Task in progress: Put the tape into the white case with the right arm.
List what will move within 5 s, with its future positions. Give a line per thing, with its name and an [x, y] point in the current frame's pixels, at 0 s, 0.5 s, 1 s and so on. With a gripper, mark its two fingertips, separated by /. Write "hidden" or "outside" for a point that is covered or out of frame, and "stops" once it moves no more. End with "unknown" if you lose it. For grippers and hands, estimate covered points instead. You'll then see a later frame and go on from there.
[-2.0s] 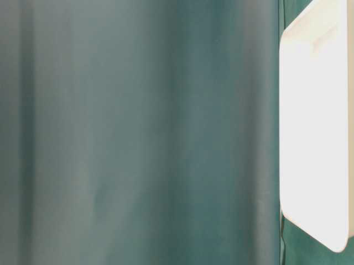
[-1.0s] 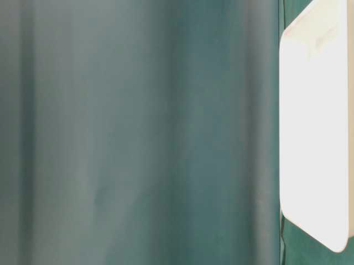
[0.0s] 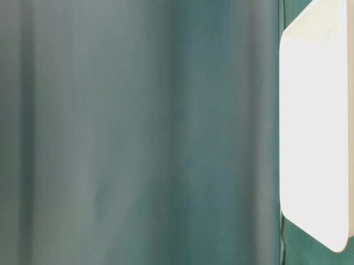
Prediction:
black robot gripper: outside outside outside outside outside outside [335, 14]/[329, 19] [352, 23]/[348, 29] [353, 19]/[353, 25] outside outside

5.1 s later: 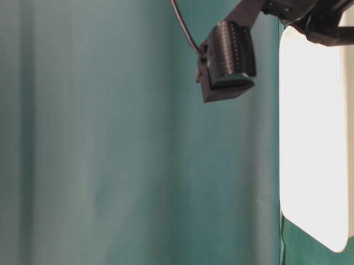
white tape roll: hidden hidden hidden hidden [322, 46] [328, 52] [334, 58] [337, 61] stops
black robot gripper: outside outside outside outside [342, 42]/[334, 44] [340, 39]/[334, 42] [338, 35]/[333, 39] [337, 33]/[333, 38] outside outside outside

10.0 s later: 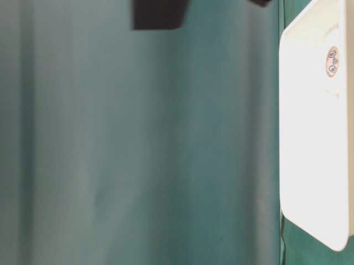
yellow tape roll: hidden hidden hidden hidden [300, 101] [282, 102] [289, 86] [299, 78] [315, 81] stops
black robot gripper: outside outside outside outside [290, 102]/[283, 103] [274, 103]/[269, 102] [281, 86]/[276, 87] [289, 78]/[280, 78] [291, 71]/[269, 71] [279, 46]/[257, 49] outside

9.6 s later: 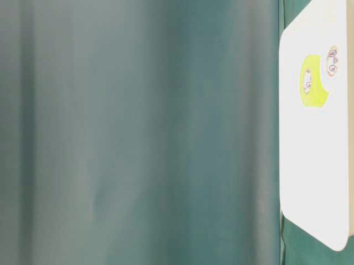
teal tape roll: hidden hidden hidden hidden hidden [346, 48] [322, 87] [309, 102] [319, 116] [324, 142] [326, 149]
black robot gripper: outside outside outside outside outside [344, 43]/[326, 63] [313, 92]/[292, 100] [299, 105]/[279, 109] [305, 106]/[276, 114] [318, 95]/[284, 106] [317, 43]/[282, 61]

